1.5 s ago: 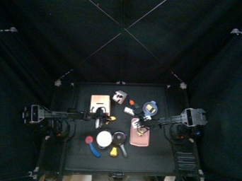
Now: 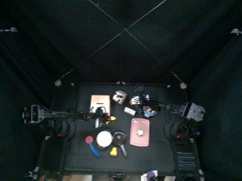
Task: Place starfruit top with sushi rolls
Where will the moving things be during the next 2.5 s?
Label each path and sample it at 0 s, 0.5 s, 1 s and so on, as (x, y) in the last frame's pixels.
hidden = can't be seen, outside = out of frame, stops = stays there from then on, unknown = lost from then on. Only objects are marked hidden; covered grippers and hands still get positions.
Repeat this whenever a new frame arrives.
orange toy food: (132, 102) (132, 102) (132, 102) (132, 103) (129, 105) (128, 105)

